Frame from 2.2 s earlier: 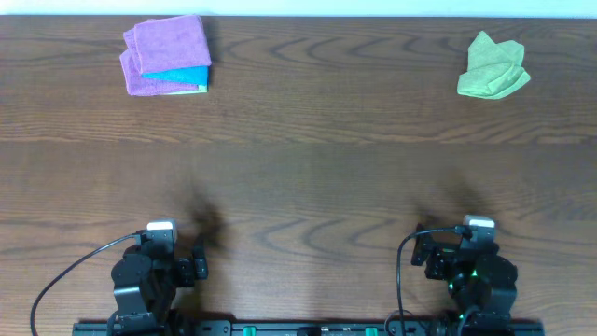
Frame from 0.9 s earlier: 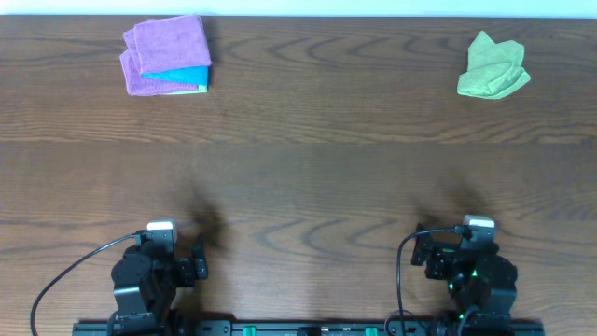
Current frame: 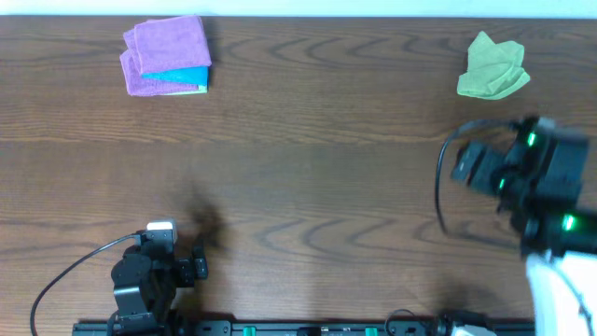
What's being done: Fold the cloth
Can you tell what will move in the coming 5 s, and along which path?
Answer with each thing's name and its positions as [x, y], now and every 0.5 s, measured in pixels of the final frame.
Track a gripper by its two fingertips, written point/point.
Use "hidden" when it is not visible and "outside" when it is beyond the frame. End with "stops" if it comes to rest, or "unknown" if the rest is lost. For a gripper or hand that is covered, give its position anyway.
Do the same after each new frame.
green cloth: [493, 68] [493, 68] [493, 68] [493, 68] [492, 68] [485, 72] [469, 81] [401, 92] [309, 111] [301, 125] [301, 127]
robot's right gripper: [461, 147]/[511, 166] [503, 82]/[550, 107] [495, 61]/[534, 83] [486, 57]/[519, 76] [479, 65]/[508, 84] [485, 80]/[490, 83] [488, 72]/[488, 72] [409, 68]/[409, 68] [285, 121]/[285, 121] [392, 92]/[433, 98] [341, 124]/[378, 126]

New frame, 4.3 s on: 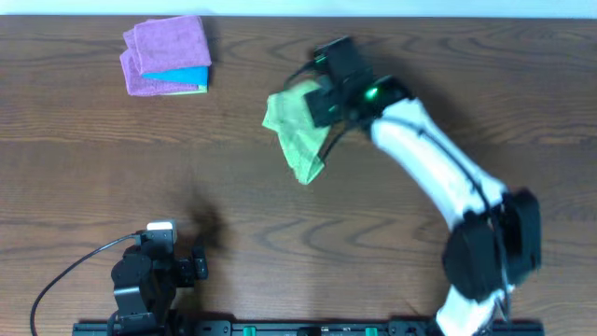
green cloth: [300, 124] [301, 126] [302, 128] [302, 129] [299, 129] [299, 128] [315, 125] [331, 122] [337, 120] stops
robot's left gripper: [156, 237]/[201, 236] [156, 237]/[201, 236] [140, 240]/[187, 235] [139, 240]/[186, 235] [139, 240]/[186, 235] [139, 240]/[186, 235] [140, 240]/[186, 235] [154, 236]/[200, 236] [166, 228]/[206, 221] [173, 228]/[211, 222] [171, 226]/[210, 220]
robot's right gripper: [320, 103]/[354, 94] [373, 113]/[410, 120] [322, 149]/[353, 149] [297, 160]/[323, 161] [288, 153]/[310, 154] [287, 158]/[287, 158] [341, 134]/[341, 134] [393, 110]/[428, 112] [392, 114]/[423, 117] [378, 128]/[399, 131] [378, 137]/[378, 137]

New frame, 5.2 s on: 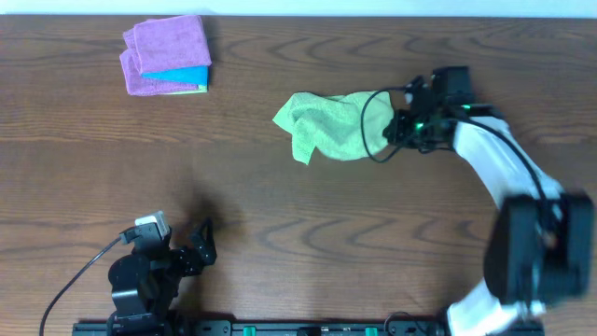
green cloth: [335, 124] [356, 146] stops
robot's left gripper: [172, 227]/[210, 220] [173, 229]/[209, 219] [199, 233]/[227, 219] [234, 178]/[264, 163] [267, 169]/[290, 145] [292, 172]/[311, 147] [297, 170]/[317, 145] [300, 169]/[322, 143] [309, 165]/[320, 153] [315, 160]/[315, 160] [310, 149]/[310, 148]
robot's right gripper: [385, 132]/[385, 132] [422, 124]/[451, 135] [432, 131]/[460, 143] [415, 167]/[439, 179] [410, 177]/[432, 189] [408, 176]/[430, 188] [408, 175]/[430, 187] [407, 175]/[428, 186] [406, 175]/[427, 186] [404, 182]/[425, 193] [397, 198]/[415, 206]

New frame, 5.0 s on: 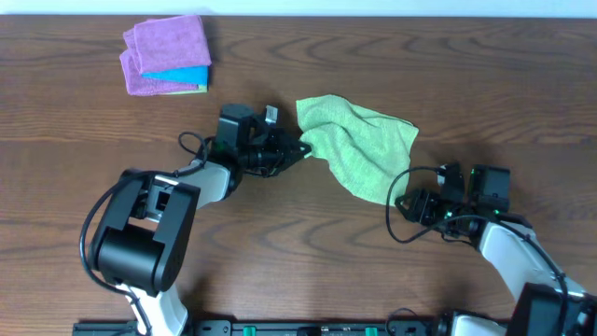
green cloth: [360, 147] [357, 148] [354, 148] [351, 141] [347, 131] [354, 140] [354, 140] [354, 140] [354, 141] [352, 140] [348, 140]
robot's left gripper: [310, 149]/[310, 149] [306, 148]/[307, 148] [301, 147]/[302, 147] [293, 145]/[293, 145] [294, 147]/[294, 146] [294, 144]/[294, 143] [295, 141]/[295, 141] [296, 138]/[296, 138] [296, 139]/[296, 138] [296, 133]/[296, 132] [296, 131]/[297, 130]
robot's right gripper: [397, 199]/[415, 207] [398, 193]/[415, 201] [382, 186]/[390, 189] [385, 176]/[385, 176] [406, 119]/[412, 124] [407, 122]/[422, 134] [407, 166]/[427, 177] [400, 188]/[418, 197] [391, 177]/[402, 182] [380, 189]/[382, 191] [389, 160]/[389, 160]

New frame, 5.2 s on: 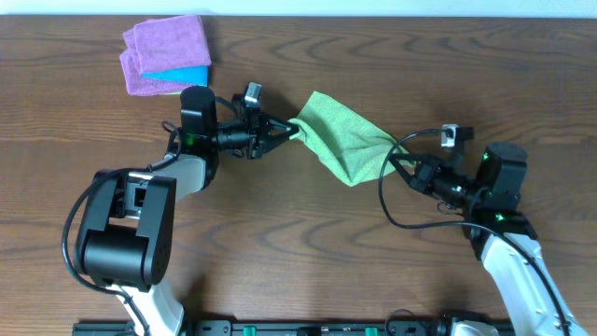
green cloth: [346, 140] [351, 137] [331, 145] [315, 150] [311, 150] [310, 150] [310, 150] [309, 150] [306, 150] [302, 151] [299, 152]
robot's left gripper: [297, 130]/[298, 130] [293, 127]/[293, 127] [286, 114]/[286, 114] [280, 114]/[280, 113] [276, 112]/[276, 111] stops
robot's right gripper: [392, 157]/[392, 157] [400, 133]/[401, 133] [410, 114]/[412, 115] [402, 100]/[408, 105] [360, 155]/[370, 164] [347, 172]/[360, 178] [339, 179]/[351, 184] [329, 175]/[341, 178] [313, 175]/[322, 176] [304, 172]/[312, 174] [287, 184]/[295, 185]

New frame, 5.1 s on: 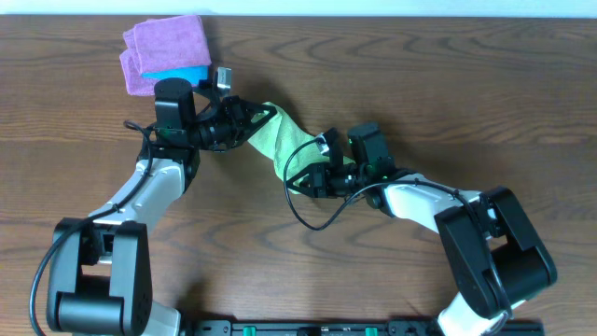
green cloth: [298, 152] [299, 153] [298, 149] [306, 140] [313, 129] [317, 110] [314, 66] [324, 82] [326, 108] [326, 134] [328, 155]
robot's left gripper: [275, 111]/[275, 110] [275, 111]/[275, 110] [269, 110]/[269, 110] [269, 117]/[270, 117] [269, 114]/[269, 113] [260, 91]/[261, 91] [251, 49]/[252, 49] [261, 71]/[261, 70] [271, 117]/[271, 117] [264, 166]/[265, 166] [268, 196]/[269, 196]
robot's right gripper: [287, 184]/[296, 185] [297, 193]/[304, 194] [305, 182]/[305, 182] [328, 153]/[328, 153] [347, 135]/[347, 135] [361, 90]/[361, 90] [369, 38]/[369, 38] [372, 68]/[372, 68] [372, 112]/[372, 112] [382, 151]/[382, 151] [387, 169]/[387, 169]

